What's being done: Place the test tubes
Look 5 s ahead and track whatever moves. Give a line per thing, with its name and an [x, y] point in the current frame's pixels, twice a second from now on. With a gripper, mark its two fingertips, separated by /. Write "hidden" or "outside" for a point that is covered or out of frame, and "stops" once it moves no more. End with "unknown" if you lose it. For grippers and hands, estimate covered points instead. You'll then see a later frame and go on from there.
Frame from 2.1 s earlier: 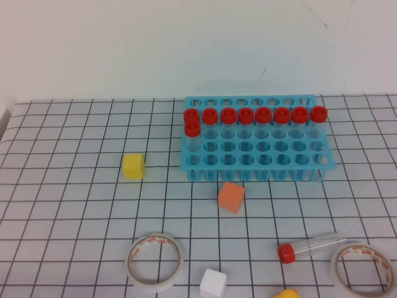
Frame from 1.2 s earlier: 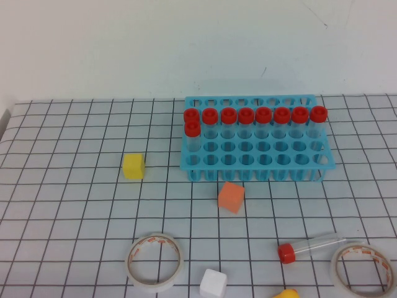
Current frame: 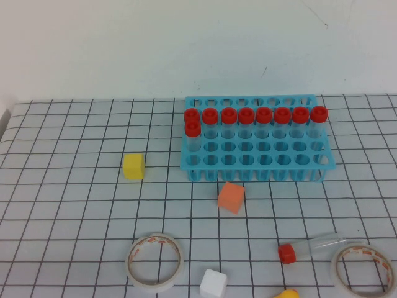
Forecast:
clear test tube with red cap: [312, 247] [312, 247] [312, 247] [312, 247] [312, 247] [311, 246] [310, 243] [288, 232] [231, 214] [146, 198] [93, 214]
left gripper: outside outside [14, 263]/[19, 267] [41, 268]/[47, 270] [43, 266]/[50, 269] [45, 266]/[52, 269] [46, 265]/[54, 268] [56, 242]/[64, 247] [61, 213]/[74, 222] [52, 193]/[76, 211] [48, 184]/[89, 219]
right gripper: outside outside outside [349, 242]/[345, 262] [312, 228]/[318, 246] [307, 234]/[312, 251] [306, 236]/[310, 253] [285, 224]/[287, 242] [232, 205]/[231, 227] [151, 184]/[148, 214] [99, 196]/[98, 232]

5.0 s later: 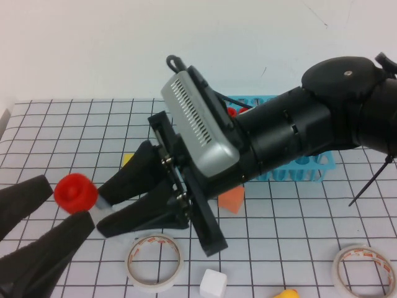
clear test tube with red cap: [96, 211] [81, 239] [79, 239] [69, 229] [59, 208] [49, 177] [71, 102] [157, 40] [207, 76] [238, 138] [220, 127]
left gripper: [47, 183]/[89, 219] [60, 197]/[90, 225] [60, 198]/[90, 225] [49, 189]/[81, 215] [38, 168]/[72, 194] [27, 138]/[63, 164] [52, 61]/[85, 83] [135, 3]/[171, 15] [191, 33]/[225, 47] [219, 103]/[251, 107] [204, 95]/[230, 102]
right gripper: [101, 192]/[100, 228] [86, 223]/[88, 259] [157, 223]/[158, 256] [285, 213]/[283, 240] outside outside outside outside outside outside outside

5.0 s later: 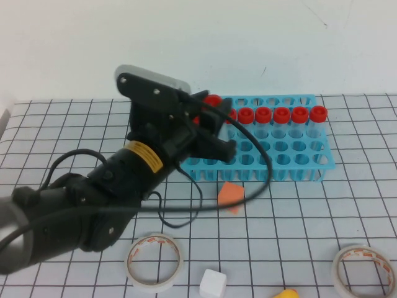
clear test tube with red cap: [218, 127] [210, 126] [214, 131] [212, 128] [212, 129] [211, 138] [211, 146] [211, 150] stops
left gripper: [203, 94]/[229, 102] [198, 96]/[221, 102] [203, 101]/[225, 107] [201, 99]/[222, 105] [202, 101]/[223, 108] [201, 111]/[222, 117] [200, 117]/[222, 124] [187, 94]/[218, 103] [142, 32]/[173, 44] [95, 128]/[115, 137] [47, 225]/[58, 229]

